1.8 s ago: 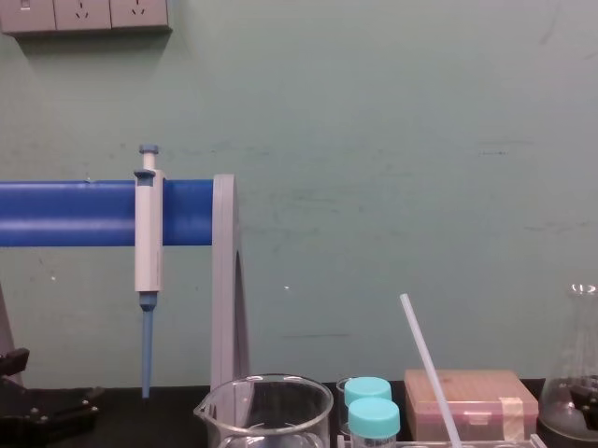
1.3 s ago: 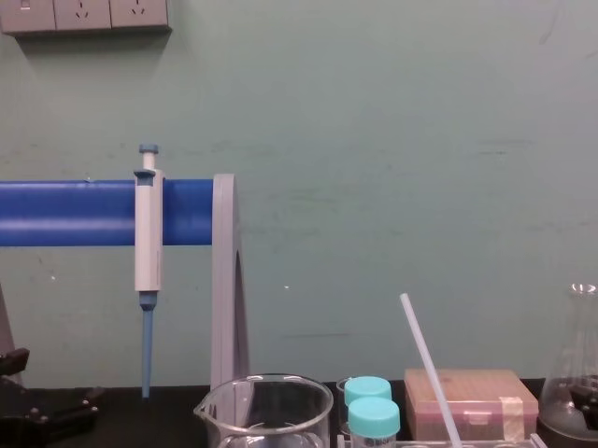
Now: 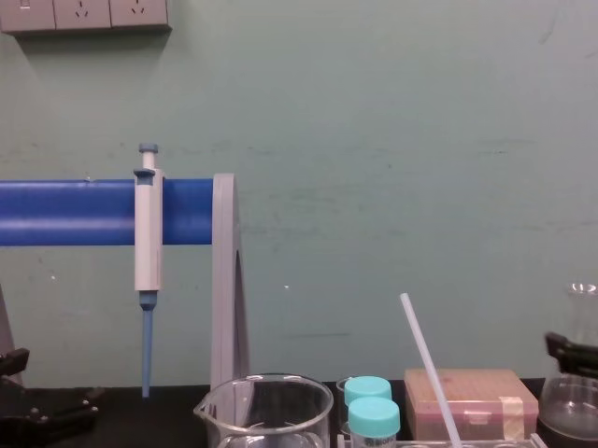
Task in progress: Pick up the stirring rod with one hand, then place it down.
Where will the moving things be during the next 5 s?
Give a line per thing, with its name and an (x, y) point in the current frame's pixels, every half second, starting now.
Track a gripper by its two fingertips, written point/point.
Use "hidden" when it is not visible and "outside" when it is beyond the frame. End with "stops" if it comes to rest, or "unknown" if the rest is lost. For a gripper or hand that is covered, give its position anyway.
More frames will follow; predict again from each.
white stirring rod: (448, 419) (448, 419) (448, 419) (448, 419) (448, 419) (448, 419) (448, 417) (452, 392) (457, 353) (474, 268) (524, 192)
right black gripper: (549, 343)/(596, 317) (445, 303)/(512, 284) (402, 341)/(467, 322) (387, 358)/(450, 340) (391, 358)/(442, 343) (406, 354)/(430, 346) (414, 352)/(427, 348) (425, 329)/(435, 325) (439, 291)/(451, 285) (464, 209)/(476, 204) (518, 131)/(530, 128)

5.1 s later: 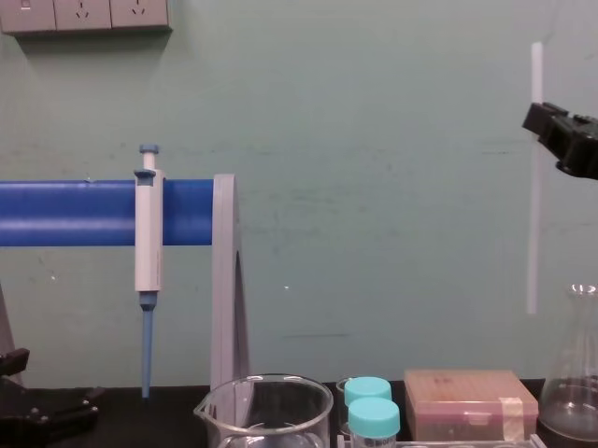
white stirring rod: (535, 178) (568, 191) (562, 197) (558, 204) (557, 208) (557, 210) (558, 213) (547, 223) (488, 246) (455, 288) (453, 315)
right black gripper: (530, 118)/(542, 114) (559, 131)/(571, 127) (553, 137)/(566, 133) (548, 144)/(560, 140) (545, 148)/(558, 144) (546, 149)/(558, 145) (546, 152)/(558, 149) (534, 163)/(546, 159) (477, 181)/(489, 178) (443, 222)/(454, 218) (441, 247)/(451, 243)

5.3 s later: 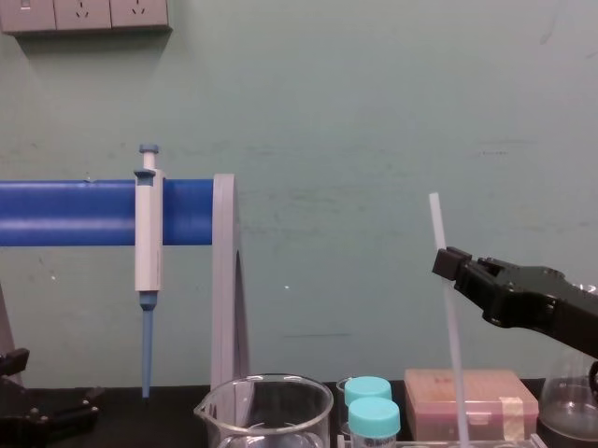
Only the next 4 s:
white stirring rod: (451, 330) (452, 351) (452, 375) (453, 400) (458, 407) (449, 415) (446, 418) stops
right black gripper: (439, 262)/(449, 259) (440, 286)/(450, 281) (439, 311)/(449, 306) (438, 336)/(448, 331) (438, 343)/(451, 337) (426, 344)/(454, 334) (423, 338)/(470, 322) (519, 340)/(573, 317) (554, 368)/(596, 340)

